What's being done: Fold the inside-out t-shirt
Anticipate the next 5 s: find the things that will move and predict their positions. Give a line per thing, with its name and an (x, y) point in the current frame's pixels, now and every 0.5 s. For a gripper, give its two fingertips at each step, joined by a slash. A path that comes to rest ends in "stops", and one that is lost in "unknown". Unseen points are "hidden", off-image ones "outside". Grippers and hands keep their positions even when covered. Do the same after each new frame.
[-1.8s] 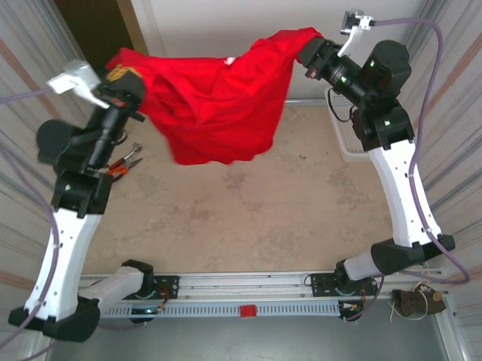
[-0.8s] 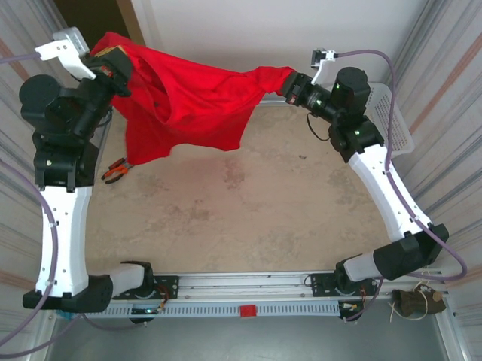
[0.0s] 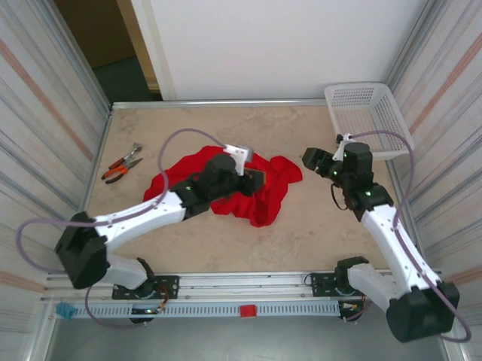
robot's left gripper: (258, 173)/(264, 175) (237, 161)/(253, 164) (236, 190)/(251, 192) (239, 181)/(255, 185) (250, 187)/(265, 192) (250, 176)/(250, 176) (243, 178)/(243, 178) (242, 181)/(242, 181) (245, 174)/(246, 174) stops
robot's right gripper: (307, 152)/(323, 158) (299, 183)/(315, 188) (275, 187)/(288, 190) (276, 174)/(276, 174) (278, 183)/(278, 183) (284, 183)/(295, 185) (255, 181)/(277, 181) (245, 184)/(270, 184) (257, 193)/(281, 194) (246, 189)/(271, 189) (257, 180)/(275, 182)

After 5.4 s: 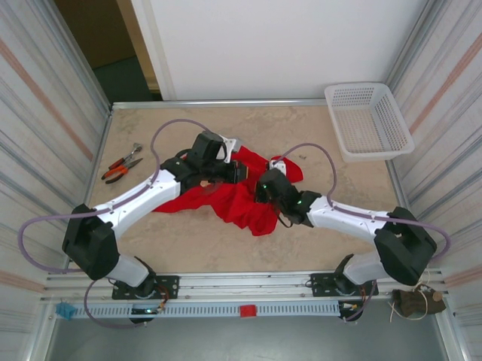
robot's left gripper: (247, 173)/(247, 173) (229, 170)/(237, 171) (206, 170)/(218, 172) (235, 171)/(241, 174) (241, 179)/(248, 183) (251, 179)/(251, 179) (241, 153)/(241, 153) (241, 149)/(241, 149) (239, 148)/(239, 148) (218, 152)/(226, 152) (245, 177)/(251, 180)
robot's right gripper: (260, 184)/(260, 184) (249, 180)/(250, 180) (252, 179)/(252, 179) (252, 178)/(252, 178) (252, 177)/(252, 177) (252, 175)/(258, 173) (263, 168)/(273, 169) (249, 172)/(258, 167) (248, 171)/(248, 171) (259, 162)/(259, 162) (257, 162)/(257, 162)

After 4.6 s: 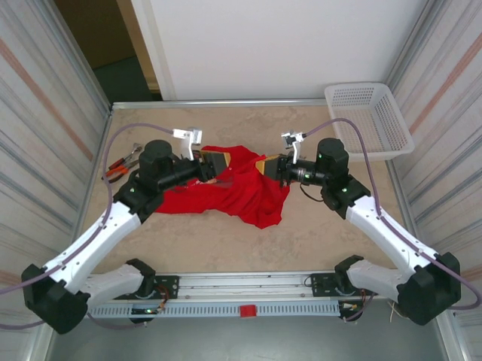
robot's left gripper: (221, 155)/(230, 157) (253, 185)/(253, 185) (255, 213)/(262, 220) (259, 194)/(269, 202) (262, 198)/(271, 205) (268, 196)/(268, 196) (260, 146)/(260, 146) (255, 149)/(255, 149) (249, 148)/(249, 148) (233, 141)/(233, 141) (232, 141)/(232, 141)
robot's right gripper: (257, 163)/(257, 163) (259, 162)/(259, 162) (278, 196)/(278, 196) (284, 196)/(284, 196) (283, 198)/(283, 198) (284, 196)/(284, 196) (277, 171)/(286, 172) (254, 176)/(269, 172) (265, 163)/(265, 163) (256, 174)/(256, 174) (248, 174)/(254, 170)

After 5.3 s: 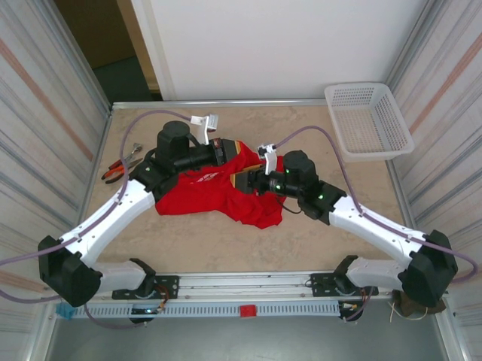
red t-shirt: (225, 184) (229, 185) (232, 186) (237, 185) (251, 174) (264, 163) (267, 164) (272, 160) (278, 157) (284, 158) (289, 159)
robot's left gripper: (241, 147)/(241, 147) (239, 145)/(239, 145) (218, 153)/(227, 153) (244, 177)/(254, 181) (234, 120)/(243, 124) (201, 201)/(216, 200) (228, 203)/(244, 211) (215, 216)/(225, 221) (191, 209)/(201, 212) (184, 210)/(197, 210) (219, 206)/(234, 212)
robot's right gripper: (232, 176)/(242, 171) (248, 166)/(248, 166) (254, 169)/(254, 169) (259, 167)/(259, 167) (289, 104)/(289, 104) (296, 103)/(296, 103) (297, 107)/(297, 107) (311, 100)/(311, 100) (340, 86)/(340, 86) stops

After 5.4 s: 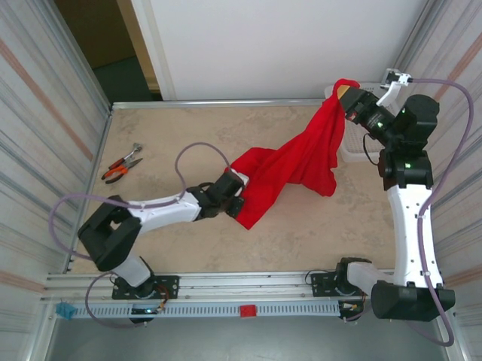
red t-shirt: (294, 159) (273, 142) (267, 160) (257, 162) (245, 144) (245, 144) (245, 145) (246, 148) (249, 153) stops
robot's left gripper: (237, 200)/(237, 200) (159, 101)/(159, 101) (151, 89)/(151, 89) (169, 121)/(169, 121) (164, 105)/(182, 102) (160, 171)/(177, 164) (166, 184)/(180, 179) (173, 182)/(173, 182) (170, 177)/(170, 176) stops
robot's right gripper: (343, 88)/(343, 88) (381, 60)/(381, 60) (395, 46)/(395, 46) (299, 82)/(299, 82) (286, 91)/(303, 99) (295, 168)/(313, 175) (289, 186)/(304, 190) (299, 190)/(299, 190) (299, 173)/(304, 175) (302, 183)/(315, 189) (299, 212)/(307, 215)

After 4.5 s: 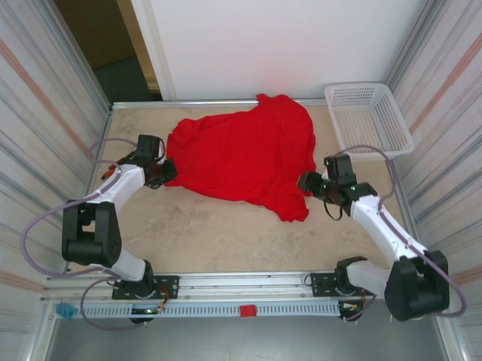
red t-shirt: (249, 155) (249, 155) (251, 145) (247, 157) (246, 161) (246, 161) (246, 161) (246, 161) (246, 159) (245, 151) (243, 143)
robot's left gripper: (173, 175)/(173, 175) (172, 175)/(172, 175) (161, 165)/(161, 165) (158, 161)/(158, 161) (160, 171)/(160, 171) (161, 172)/(161, 172) (161, 172)/(161, 172) (161, 172)/(161, 172) (161, 172)/(161, 172) (146, 155)/(146, 155) (144, 141)/(144, 141)
robot's right gripper: (301, 182)/(315, 189) (299, 212)/(307, 215) (318, 181)/(318, 181) (325, 202)/(335, 208) (292, 213)/(299, 215) (267, 227)/(276, 227) (260, 227)/(268, 225) (265, 233)/(273, 231) (274, 231)/(274, 231) (317, 174)/(317, 174) (327, 156)/(327, 156)

